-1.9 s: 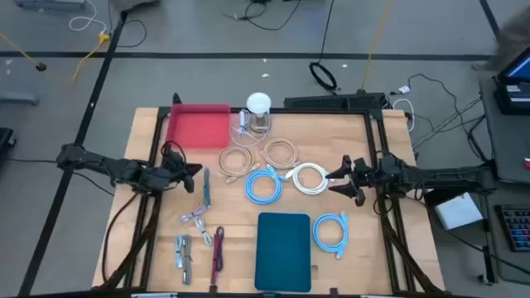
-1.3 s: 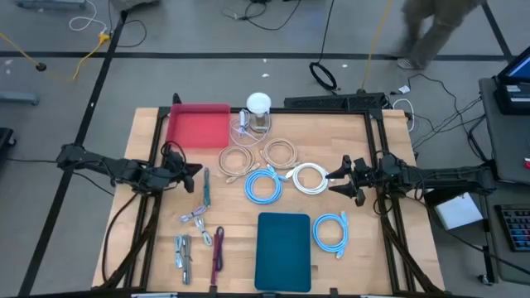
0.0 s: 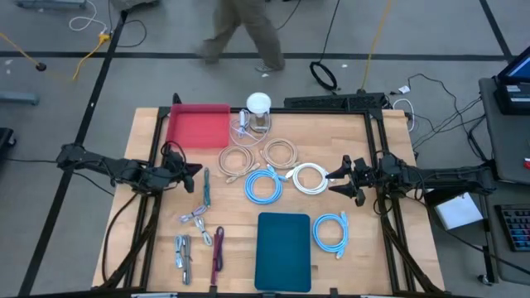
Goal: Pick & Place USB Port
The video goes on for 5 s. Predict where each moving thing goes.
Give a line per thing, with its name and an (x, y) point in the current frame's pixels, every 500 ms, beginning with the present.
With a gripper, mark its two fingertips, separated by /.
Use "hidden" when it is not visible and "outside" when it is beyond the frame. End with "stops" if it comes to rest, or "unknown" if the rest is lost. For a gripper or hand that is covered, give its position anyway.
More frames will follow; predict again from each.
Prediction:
robot's left gripper: (202, 166)/(203, 167) (202, 166)/(203, 167) (202, 166)/(203, 167) (202, 166)/(203, 167) (198, 140)/(198, 140) (188, 150)/(186, 151) (194, 162)/(193, 163) (195, 163)/(194, 164) (194, 161)/(193, 162) (185, 155)/(184, 156) (192, 157)/(191, 157)
robot's right gripper: (328, 190)/(325, 180) (332, 177)/(327, 172) (337, 146)/(336, 144) (341, 139)/(340, 138) (384, 129)/(372, 123) (289, 173)/(288, 161) (310, 167)/(314, 159) (318, 171)/(323, 164) (319, 170)/(324, 164) (324, 173)/(325, 171) (311, 170)/(312, 169)

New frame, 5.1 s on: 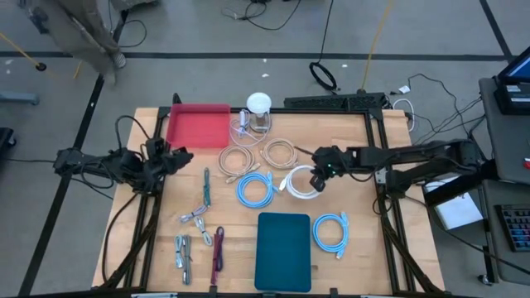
white coiled cable: (302, 182) (293, 189) (285, 196) (276, 201) (270, 203) (265, 195) (241, 161) (211, 126) stops
robot's left gripper: (194, 156)/(193, 156) (217, 165)/(217, 163) (256, 181)/(257, 182) (266, 189)/(268, 191) (268, 181)/(270, 184) (267, 187)/(268, 188) (228, 142)/(231, 142) (193, 125)/(195, 124) (195, 118)/(197, 117) (196, 124)/(200, 121) (195, 121)/(200, 117)
robot's right gripper: (310, 169)/(311, 167) (290, 167)/(291, 165) (278, 180)/(279, 178) (282, 180)/(283, 178) (276, 187)/(276, 184) (274, 183)/(276, 178) stops

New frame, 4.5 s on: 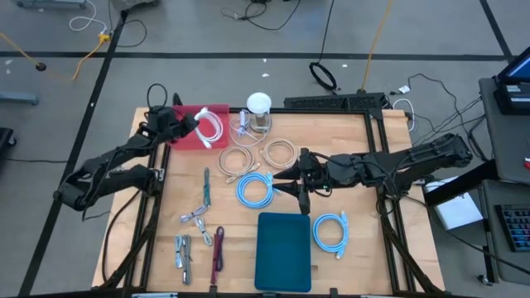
robot's left gripper: (196, 124)/(200, 121) (195, 121)/(200, 117) (197, 103)/(198, 103) (184, 137)/(184, 137) (195, 144)/(195, 144) (204, 143)/(204, 143) (208, 137)/(208, 137) (209, 137)/(209, 137) (210, 137)/(210, 137) (212, 112)/(212, 112) (195, 163)/(195, 163)

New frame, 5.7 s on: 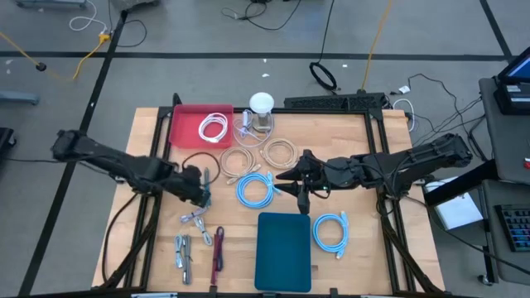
green bundled cable: (206, 188) (206, 186) (208, 192) (233, 219) (263, 246) (274, 253) (277, 254) stops
robot's left gripper: (200, 198)/(205, 201) (203, 186)/(211, 189) (210, 189)/(211, 189) (235, 213)/(236, 213) (268, 242)/(269, 242) (272, 251)/(275, 251) (268, 245)/(275, 247) (214, 214)/(219, 219) (183, 211)/(188, 214) (180, 212)/(185, 215) (186, 211)/(191, 216)
robot's right gripper: (274, 185)/(275, 178) (274, 185)/(275, 178) (274, 185)/(275, 178) (275, 191)/(276, 184) (297, 200)/(299, 194) (306, 214)/(306, 209) (308, 222)/(308, 214) (296, 228)/(296, 219) (285, 209)/(285, 203) (278, 189)/(278, 178) (276, 188)/(277, 178)

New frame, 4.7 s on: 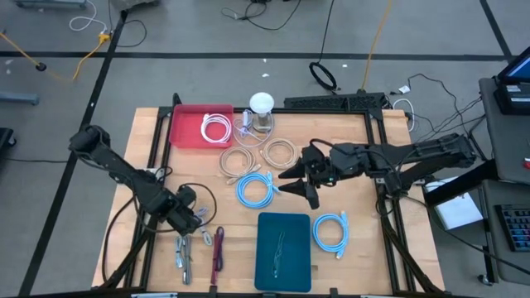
lavender bundled cable: (194, 214) (194, 214) (196, 212) (233, 219) (270, 237) (271, 245) (274, 243) stops
robot's left gripper: (182, 211)/(187, 215) (187, 211)/(193, 216) (188, 213)/(189, 213) (234, 202)/(234, 202) (270, 244)/(270, 244) (270, 245)/(274, 246) (274, 245)/(278, 246) (274, 245)/(279, 247) (274, 246)/(278, 247) (274, 247)/(278, 249) (269, 251)/(273, 253)
robot's right gripper: (278, 188)/(278, 178) (277, 190)/(278, 180) (277, 192)/(278, 182) (294, 194)/(297, 184) (309, 202)/(313, 191) (315, 209)/(318, 198) (331, 234)/(330, 222) (338, 252)/(335, 240) (342, 249)/(339, 238) (344, 268)/(339, 259) (361, 255)/(355, 246)

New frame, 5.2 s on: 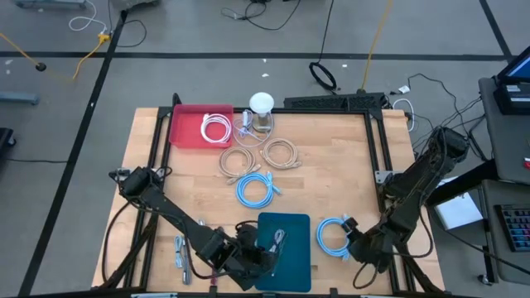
blue coiled cable: (335, 238) (335, 238) (336, 236) (336, 232) (329, 214) (278, 160) (241, 144) (238, 163) (242, 196) (253, 216) (257, 221)
robot's left gripper: (267, 251)/(271, 253) (265, 252)/(269, 253) (262, 255)/(266, 256) (261, 256)/(265, 258) (258, 236)/(262, 237) (207, 184)/(210, 185) (197, 172)/(201, 174) (187, 159)/(188, 157) (209, 193)/(210, 188) (242, 203)/(244, 198) (245, 217)/(250, 214)
robot's right gripper: (354, 259)/(347, 250) (356, 243)/(348, 237) (356, 240)/(348, 236) (353, 234)/(352, 232) (330, 226)/(329, 224) (272, 177)/(273, 175) (239, 161)/(239, 159) (239, 181)/(239, 179) (252, 214)/(251, 212) (266, 232)/(265, 230) (272, 240)/(271, 239)

